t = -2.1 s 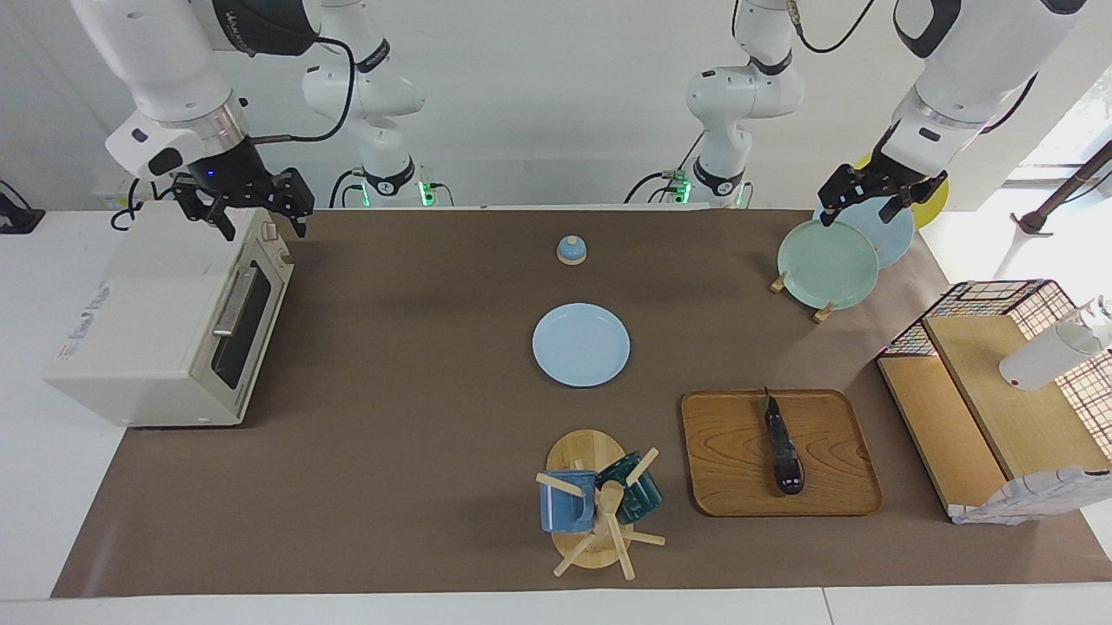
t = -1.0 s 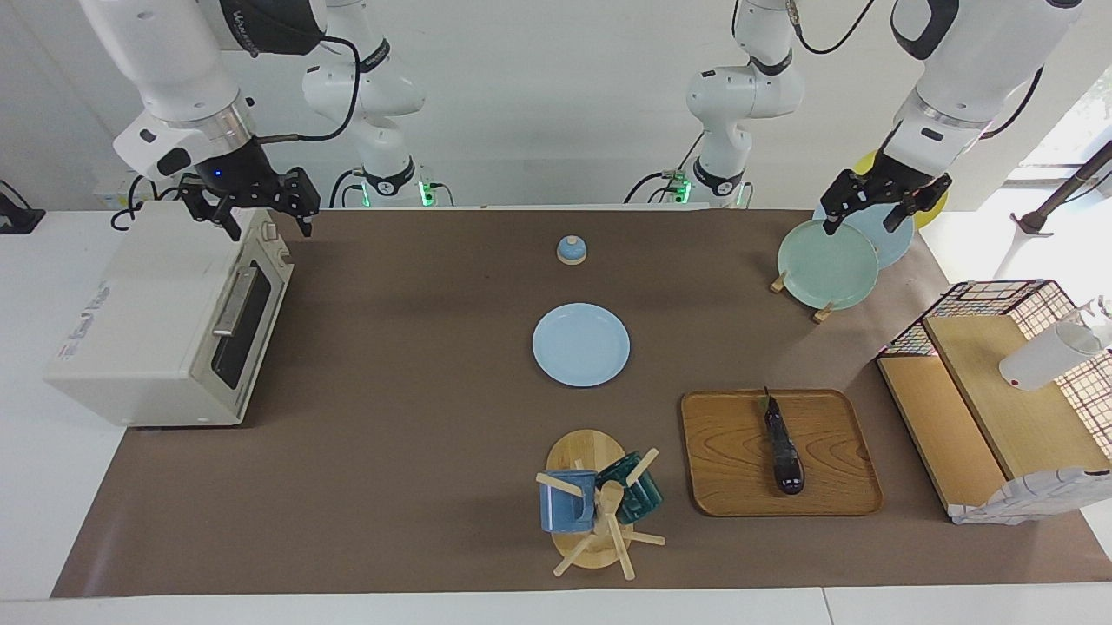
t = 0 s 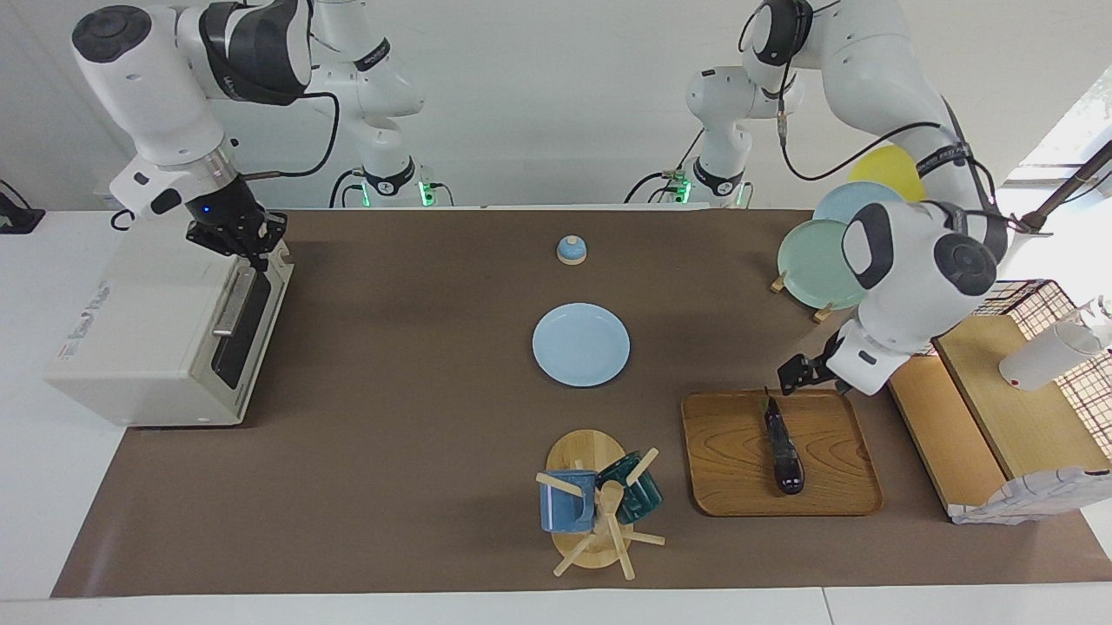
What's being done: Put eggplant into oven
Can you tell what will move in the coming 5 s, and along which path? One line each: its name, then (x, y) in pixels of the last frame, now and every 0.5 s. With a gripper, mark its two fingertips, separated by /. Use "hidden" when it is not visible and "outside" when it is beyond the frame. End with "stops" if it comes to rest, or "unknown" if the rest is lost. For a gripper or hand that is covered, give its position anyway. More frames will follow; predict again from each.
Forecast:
dark purple eggplant: (784, 450) (784, 450) (784, 450) (781, 447) (752, 412) (686, 336) (615, 332) (582, 337) stops
oven door with glass window: (245, 323) (245, 323) (245, 323) (249, 327) (267, 337) (299, 349) stops
robot's left gripper: (772, 430)/(822, 429) (765, 446)/(815, 447) (764, 446)/(809, 448) (769, 446)/(788, 447) (769, 403)/(788, 402) (671, 336)/(689, 334) (593, 337)/(611, 337) (571, 340)/(588, 340) (571, 342)/(594, 342) (628, 331)/(676, 330) (760, 322)/(811, 321)
robot's right gripper: (250, 278)/(251, 278) (235, 298)/(236, 298) (238, 299)/(239, 299) (259, 306)/(259, 305) (320, 329)/(321, 329) (349, 348)/(349, 348) (376, 348)/(376, 348) (386, 343)/(410, 342) (377, 340)/(425, 334) (395, 336)/(444, 329) (552, 299)/(604, 295)

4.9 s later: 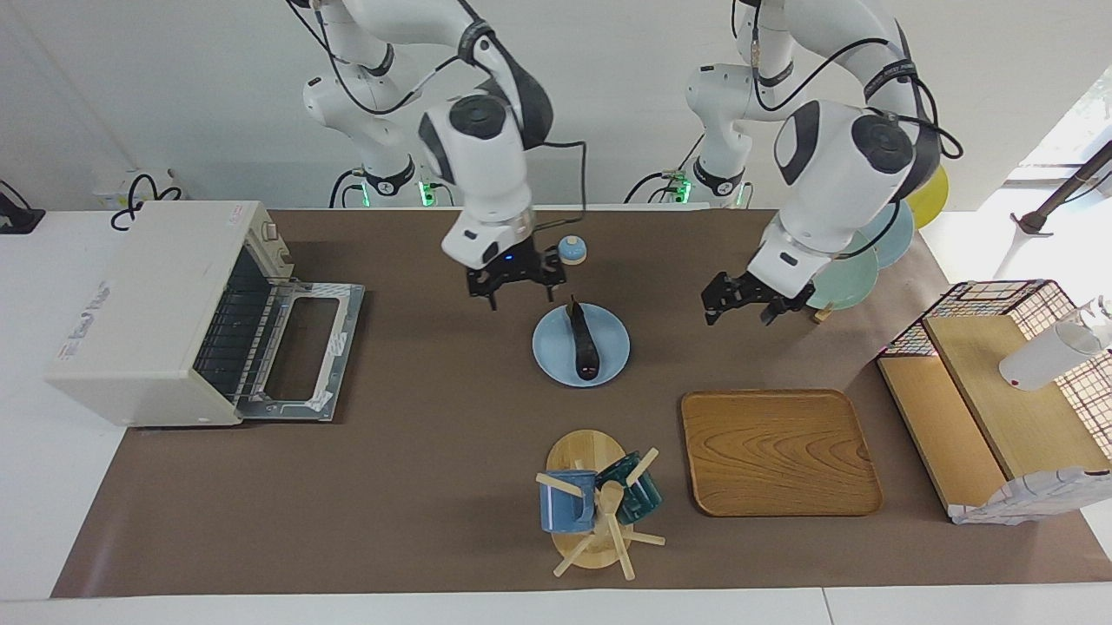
dark purple eggplant: (584, 344) (584, 344) (584, 344) (582, 343) (548, 336) (414, 325) (270, 321) (232, 321) (237, 322) stops
light blue plate: (580, 344) (580, 344) (580, 344) (579, 344) (544, 338) (411, 319) (274, 313) (236, 317) stops
robot's left gripper: (722, 323)/(773, 322) (820, 288)/(872, 287) (825, 243)/(882, 242) stops
robot's right gripper: (504, 306)/(556, 298) (609, 339)/(655, 335) (622, 340)/(644, 338) (622, 342)/(625, 342) (588, 332)/(589, 331) (444, 326)/(446, 326) (325, 303)/(326, 303) (280, 311)/(281, 311) (275, 311)/(293, 310) (298, 312)/(305, 311) (363, 357)/(364, 357)

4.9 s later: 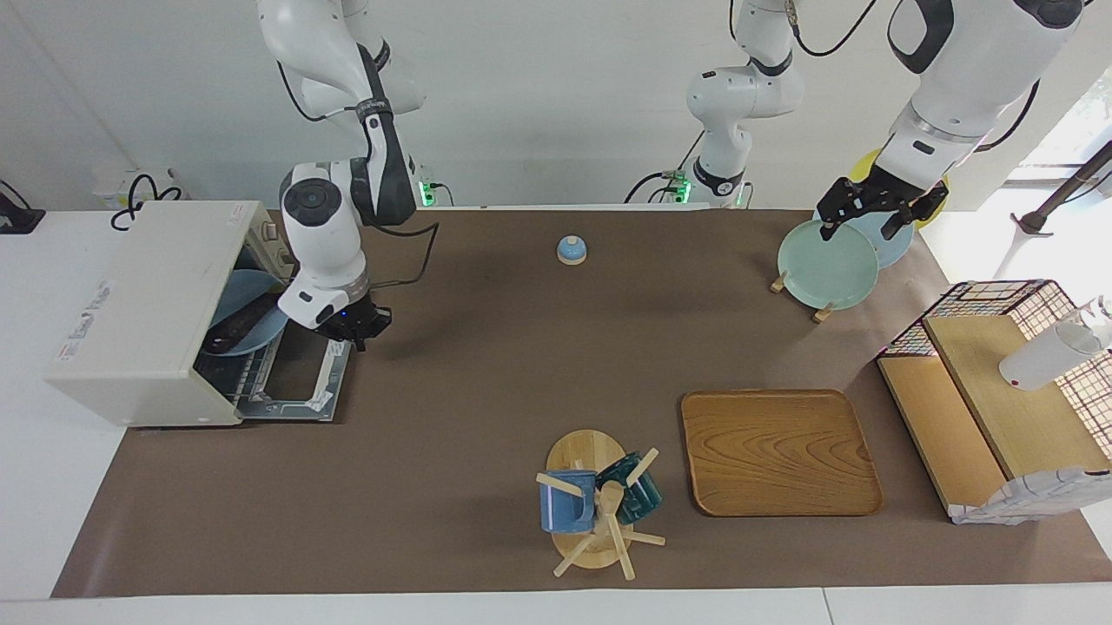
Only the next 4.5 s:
oven door with glass window: (302, 351) (302, 351) (302, 350) (299, 348) (274, 339) (252, 330) (245, 323) stops
robot's right gripper: (359, 348)/(359, 348) (364, 360)/(365, 360) (356, 359)/(357, 359) (350, 355)/(350, 355) (294, 328)/(294, 328) (240, 304)/(240, 304) (250, 279)/(266, 277) (247, 259)/(308, 253) (245, 262)/(308, 255) (224, 251)/(289, 246)

